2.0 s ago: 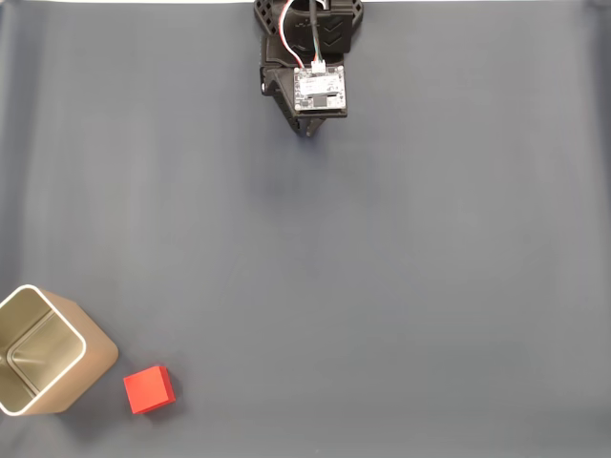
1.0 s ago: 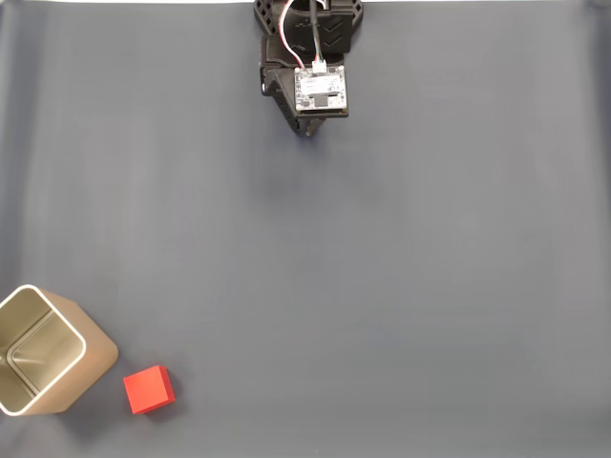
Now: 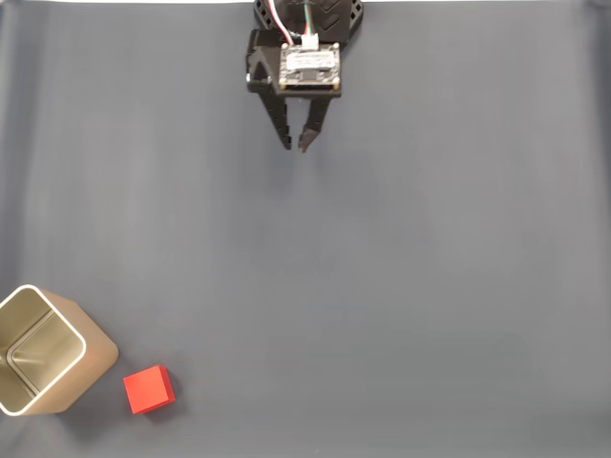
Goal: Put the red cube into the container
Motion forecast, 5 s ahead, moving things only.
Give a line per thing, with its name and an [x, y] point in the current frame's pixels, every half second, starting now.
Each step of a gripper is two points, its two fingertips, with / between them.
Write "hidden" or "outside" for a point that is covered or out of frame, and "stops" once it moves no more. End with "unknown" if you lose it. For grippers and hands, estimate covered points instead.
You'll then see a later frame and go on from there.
black robot gripper: [288, 149]/[302, 152] [228, 206]/[268, 221] [168, 263]/[233, 291] [120, 319]/[207, 356] [124, 340]/[203, 377] [107, 353]/[182, 393] [105, 361]/[183, 399] [115, 369]/[190, 403] [125, 376]/[191, 407] [127, 375]/[175, 405] [137, 366]/[182, 392]

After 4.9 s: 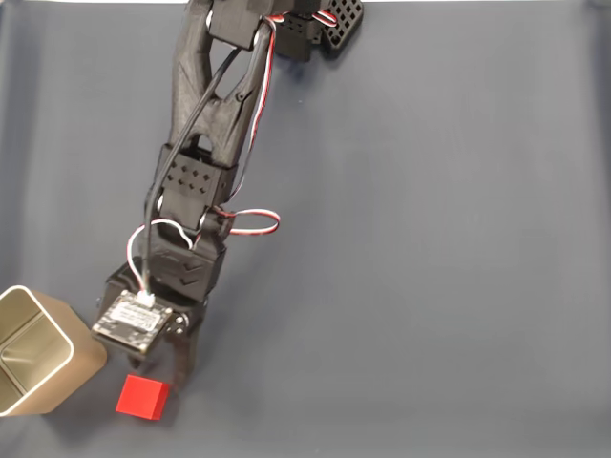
red cube: [143, 397] [143, 397] [143, 397] [143, 397] [142, 397] [141, 397] [140, 397] [159, 396] [163, 375] [70, 338] [12, 336]
black robot gripper: [136, 367]/[178, 394] [142, 361]/[200, 386] [122, 371]/[200, 396] [103, 375]/[181, 404] [104, 377]/[173, 406] [110, 381]/[169, 407] [116, 384]/[165, 408] [138, 382]/[185, 404] [144, 361]/[191, 384] [56, 321]/[100, 351] [9, 318]/[33, 353]

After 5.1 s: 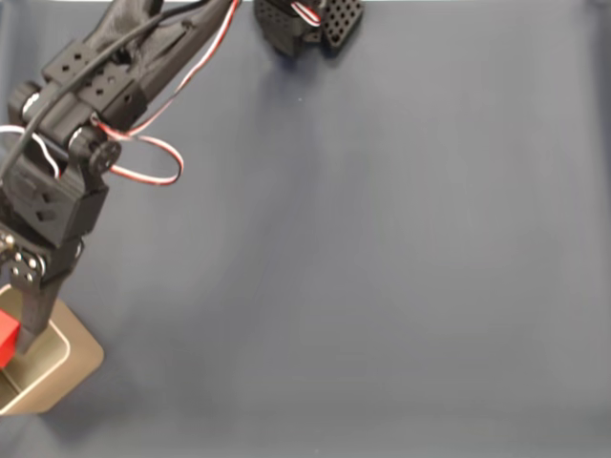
red cube: [0, 336] [0, 343] [0, 347] [31, 343] [44, 341] stops
black robot gripper: [0, 318]/[20, 353] [0, 326]/[15, 363] [0, 329]/[12, 365] [0, 329]/[34, 379] [0, 329]/[56, 389] [0, 334]/[35, 389] [116, 323]/[134, 332] [241, 238]/[255, 243] [294, 183]/[306, 187] [299, 148]/[311, 153] [302, 135]/[313, 139]

